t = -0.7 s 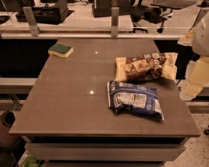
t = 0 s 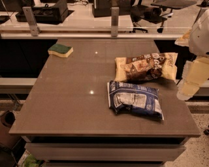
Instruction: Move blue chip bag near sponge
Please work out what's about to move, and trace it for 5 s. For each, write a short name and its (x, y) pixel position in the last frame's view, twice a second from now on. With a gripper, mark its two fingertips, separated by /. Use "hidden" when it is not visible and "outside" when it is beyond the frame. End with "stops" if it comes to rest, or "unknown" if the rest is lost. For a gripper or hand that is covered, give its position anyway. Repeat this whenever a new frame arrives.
blue chip bag: (135, 99) (135, 99) (135, 99) (132, 100) (129, 101) (130, 100) (130, 99) (130, 96) (130, 88) (128, 60) (122, 45)
robot gripper: (181, 98)/(176, 43) (163, 105)/(158, 57) (146, 113)/(140, 71) (133, 113)/(130, 79) (120, 113)/(121, 87) (120, 109)/(121, 88) (120, 107)/(122, 89) (121, 103)/(122, 87) (122, 93)/(123, 80) (120, 66)/(120, 51) (115, 50)/(115, 36)

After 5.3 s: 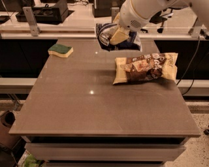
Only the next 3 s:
blue chip bag: (118, 37) (103, 29) (91, 31) (85, 37) (84, 41) (82, 43) (81, 48)
robot gripper: (111, 42)/(111, 28) (97, 34)/(97, 20) (87, 36)/(87, 23) (80, 40)/(80, 28) (79, 44)/(78, 33) (77, 46)/(77, 34) (77, 51)/(76, 35)

